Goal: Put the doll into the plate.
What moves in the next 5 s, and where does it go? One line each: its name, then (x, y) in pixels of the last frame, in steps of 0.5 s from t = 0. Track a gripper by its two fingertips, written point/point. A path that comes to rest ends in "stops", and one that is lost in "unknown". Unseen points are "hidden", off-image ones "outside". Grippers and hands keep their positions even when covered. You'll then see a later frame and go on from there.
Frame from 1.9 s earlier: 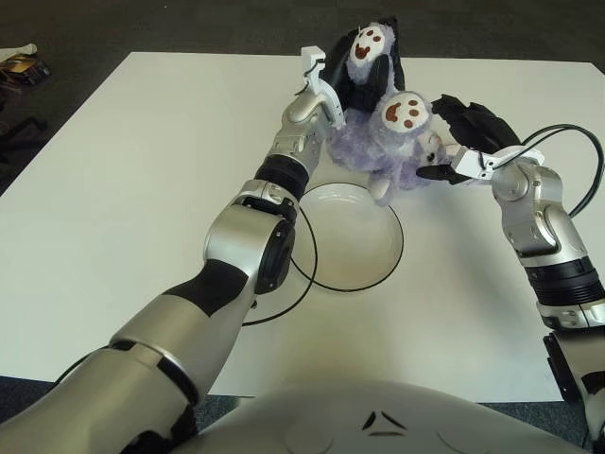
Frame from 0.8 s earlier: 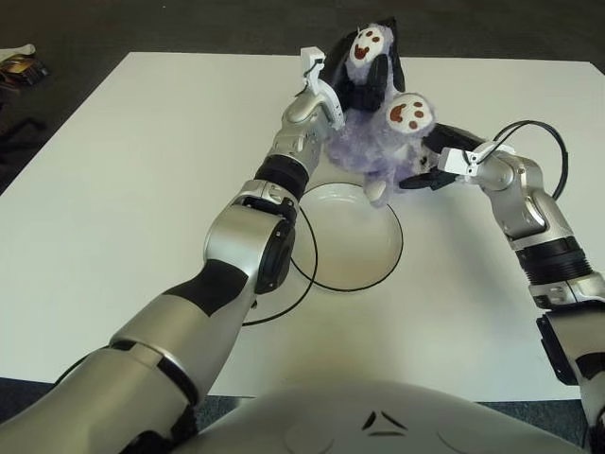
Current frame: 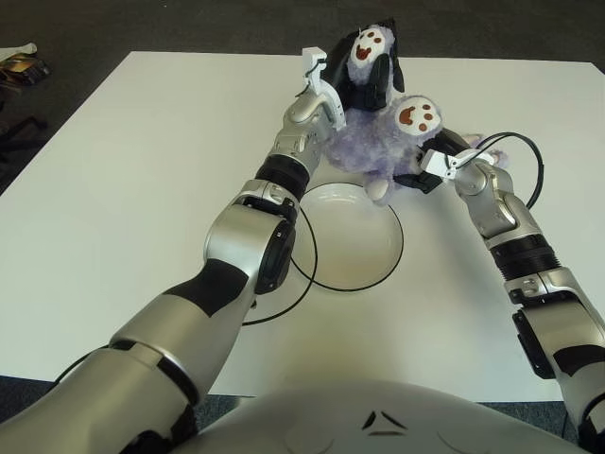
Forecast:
purple plush rabbit doll: (389, 136) (390, 133) (391, 133) (394, 127) (396, 119) (393, 116) (378, 119) (359, 126) (343, 134) (334, 144) (332, 149)
left gripper: (384, 54)/(393, 25) (381, 52)/(390, 23) (381, 52)/(390, 23) (380, 45)/(388, 16) (377, 38)/(386, 7) (370, 36)/(381, 3) (342, 43)/(354, 6) (310, 57)/(321, 16) (285, 73)/(297, 26) (270, 87)/(284, 45) (266, 89)/(282, 51)
right gripper: (392, 179)/(415, 142) (399, 171)/(421, 136) (402, 170)/(424, 134) (413, 166)/(431, 113) (424, 159)/(433, 101) (426, 156)/(429, 98) (415, 157)/(415, 98) (399, 159)/(398, 101) (387, 163)/(382, 105) (381, 168)/(373, 110) (379, 173)/(369, 114)

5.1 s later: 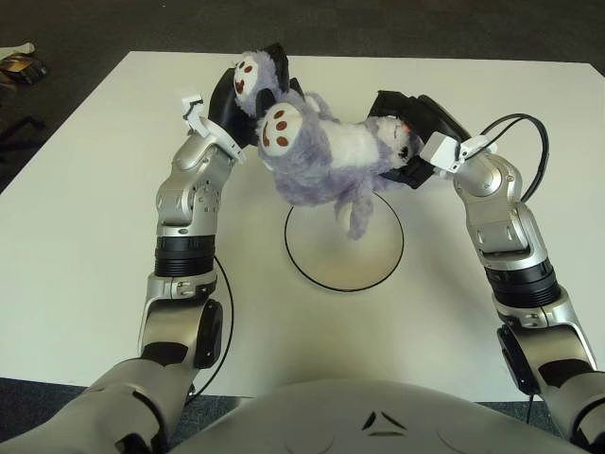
purple plush rabbit doll: (332, 149) (334, 152) (337, 154) (341, 160) (342, 165) (337, 170) (333, 179) (334, 183) (335, 187) (335, 186) (330, 190)
left gripper: (266, 89)/(282, 51) (268, 92)/(283, 56) (272, 96)/(286, 61) (274, 105)/(288, 66) (272, 110)/(289, 71) (262, 111)/(288, 75) (257, 117)/(292, 83) (254, 124)/(292, 81) (251, 131)/(291, 79) (251, 119)/(303, 66) (244, 120)/(299, 57)
right gripper: (379, 174)/(369, 115) (382, 176)/(369, 117) (387, 179)/(372, 120) (391, 184)/(375, 126) (393, 189)/(377, 130) (387, 193)/(375, 132) (387, 194)/(373, 136) (391, 197)/(373, 135) (395, 199)/(373, 134) (400, 200)/(374, 132) (409, 196)/(384, 128)

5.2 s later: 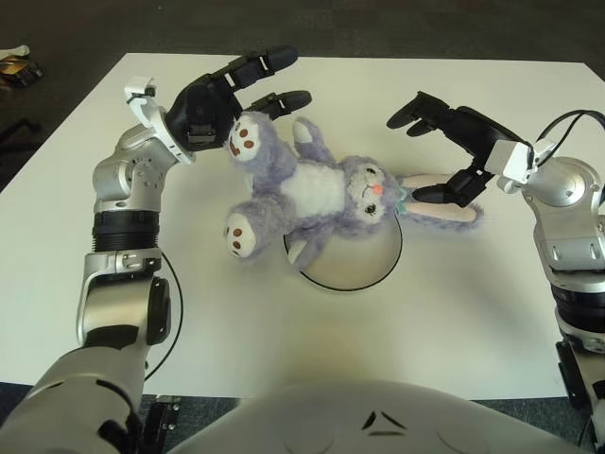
left gripper: (241, 121)/(297, 54) (221, 110)/(274, 34) (178, 68)/(249, 19) (170, 51)/(239, 15) (207, 66)/(248, 23) (233, 76)/(258, 36) (245, 81)/(267, 50) (256, 84)/(274, 63) (260, 95)/(275, 83) (262, 108)/(275, 101) (257, 123)/(268, 115)
right gripper: (412, 195)/(388, 126) (418, 191)/(398, 120) (422, 187)/(406, 116) (426, 171)/(427, 100) (432, 144)/(454, 83) (447, 125)/(469, 83) (466, 114)/(479, 92) (482, 106)/(486, 100) (482, 117)/(485, 110) (479, 129)/(483, 121) (476, 140)/(481, 130)

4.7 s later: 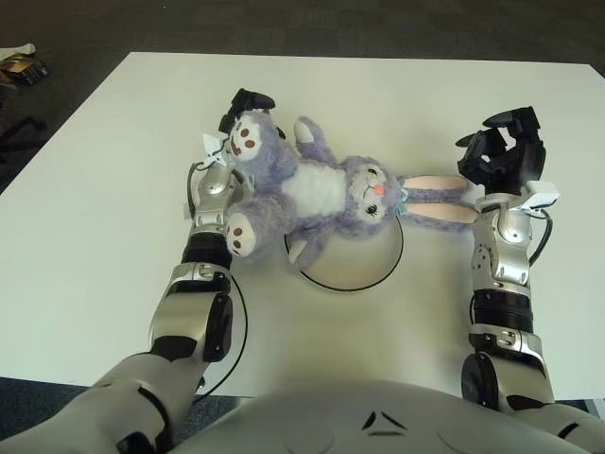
left gripper: (262, 112)/(275, 104) (253, 131)/(264, 123) (253, 136)/(264, 128) (254, 139)/(264, 131) (254, 140)/(265, 131) (254, 140)/(265, 131) (254, 140)/(265, 131) (254, 141)/(264, 132) (252, 144)/(263, 134) (252, 145)/(263, 135) (253, 148)/(268, 134)
right gripper: (477, 133)/(482, 124) (475, 144)/(480, 134) (473, 154)/(478, 146) (471, 162)/(476, 153) (470, 166)/(473, 157) (466, 170)/(468, 163) (463, 174)/(464, 167) (461, 179)/(460, 171) (459, 182)/(458, 174) stops

